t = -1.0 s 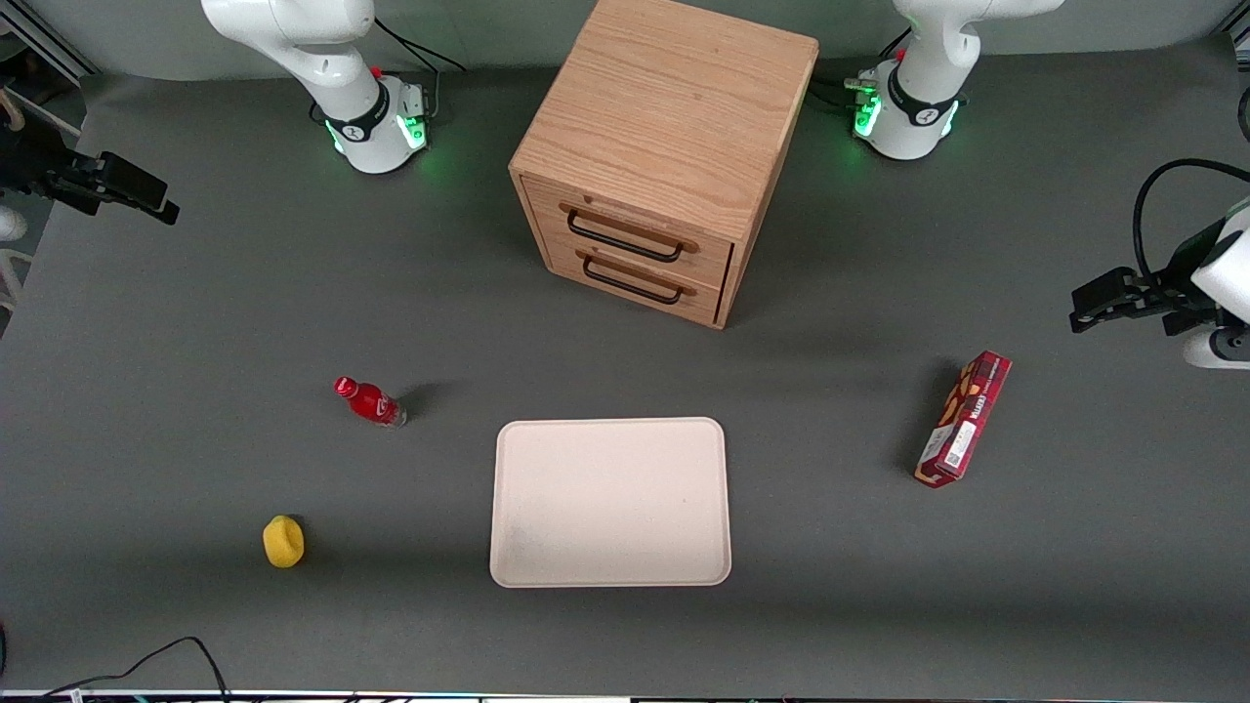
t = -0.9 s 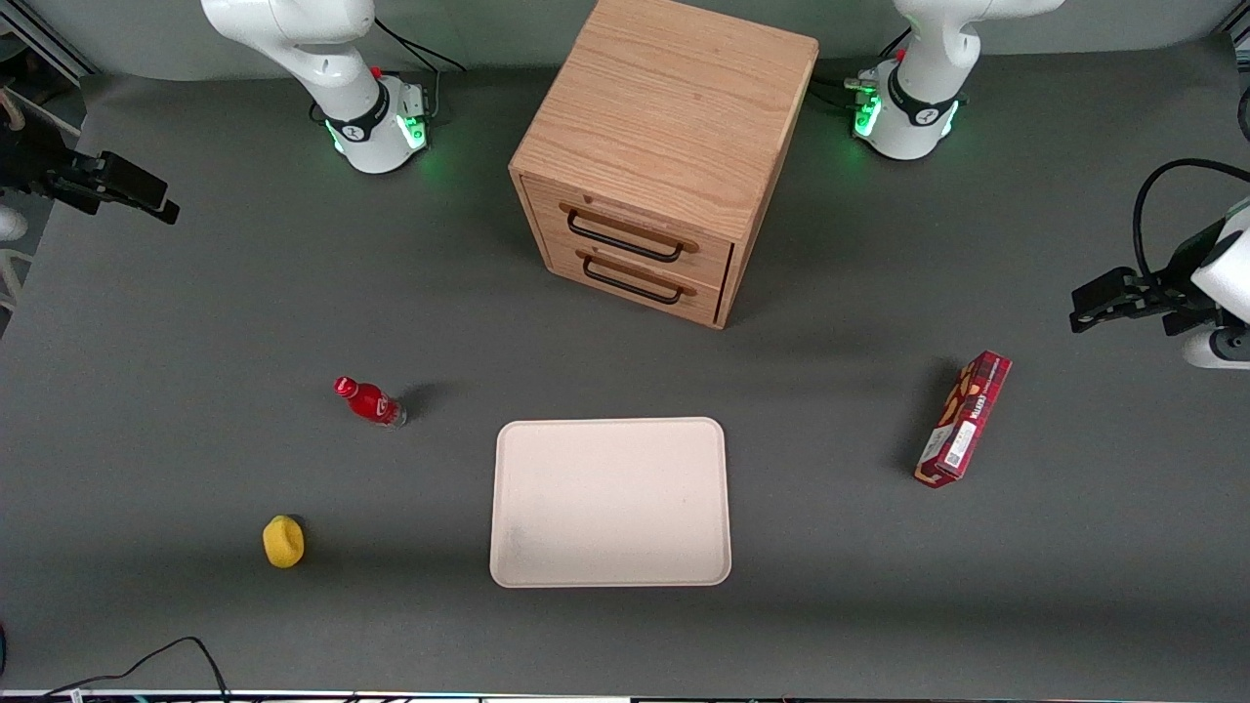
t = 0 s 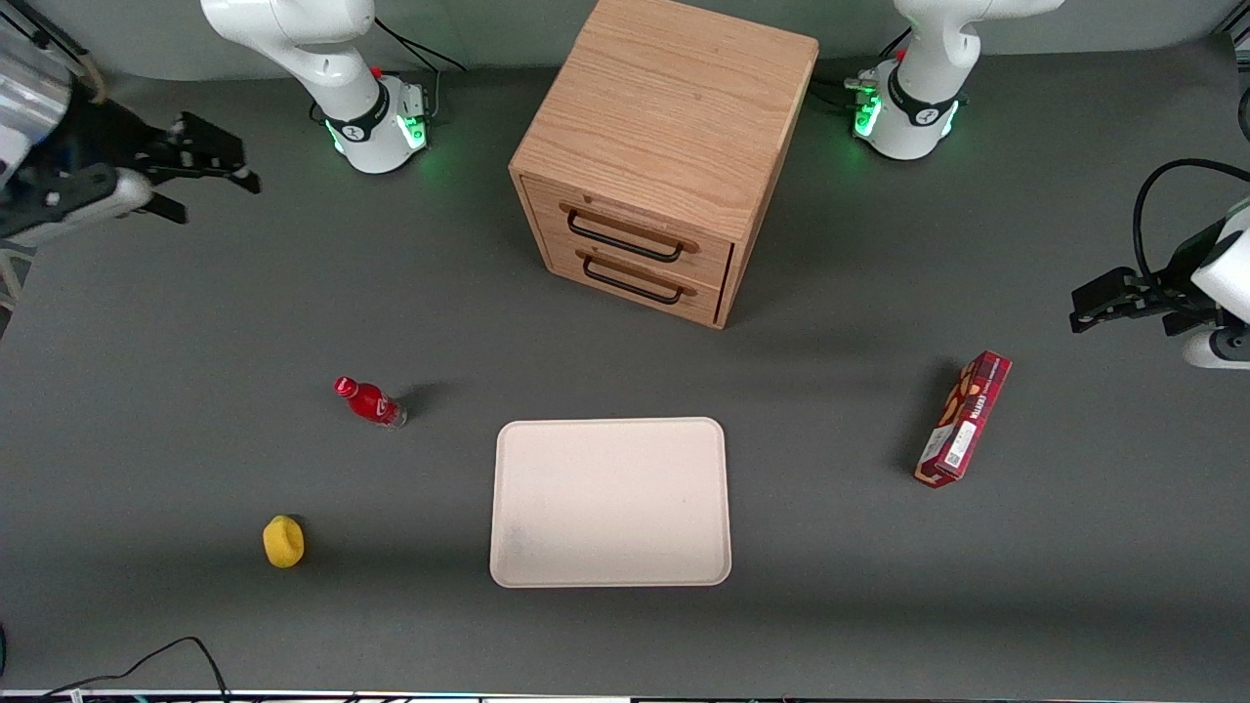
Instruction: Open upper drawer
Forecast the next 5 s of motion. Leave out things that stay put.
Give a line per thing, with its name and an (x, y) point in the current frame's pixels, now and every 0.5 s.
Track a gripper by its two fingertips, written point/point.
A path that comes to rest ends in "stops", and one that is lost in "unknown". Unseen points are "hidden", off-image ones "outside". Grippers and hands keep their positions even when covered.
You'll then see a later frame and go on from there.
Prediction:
wooden upper drawer with black handle: (650, 170) (650, 170) (650, 170) (650, 170) (650, 170) (650, 170) (650, 170) (643, 187) (624, 233) (608, 271) (599, 293)
gripper: (186, 215)/(254, 188) (370, 243)/(403, 176) (505, 274)/(527, 210) (545, 284)/(570, 225) (579, 288)/(607, 233) (594, 289)/(622, 235) (601, 292)/(630, 241) (595, 316)/(625, 265) (562, 371)/(596, 322) (541, 400)/(577, 352) (525, 432)/(563, 385)

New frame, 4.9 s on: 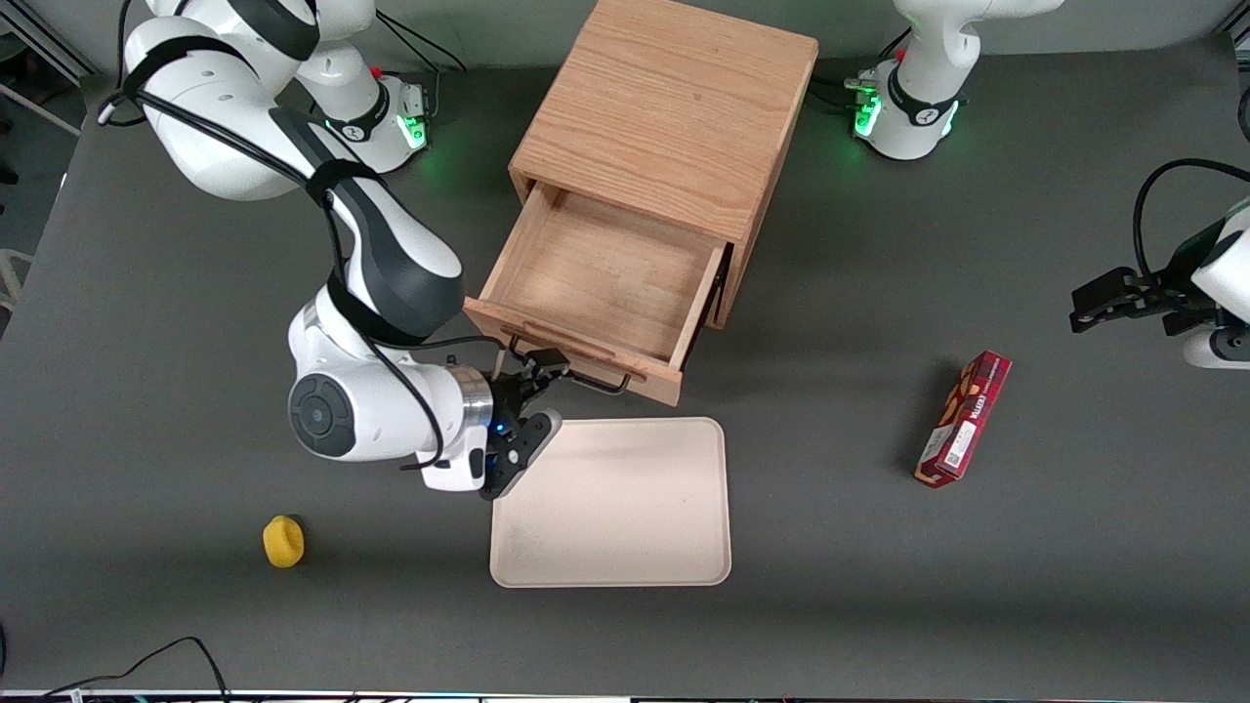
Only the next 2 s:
gripper: (533, 422)/(570, 375) (508, 442)/(545, 392) (418, 417)/(478, 360) (283, 294)/(364, 268) (162, 213)/(247, 209)

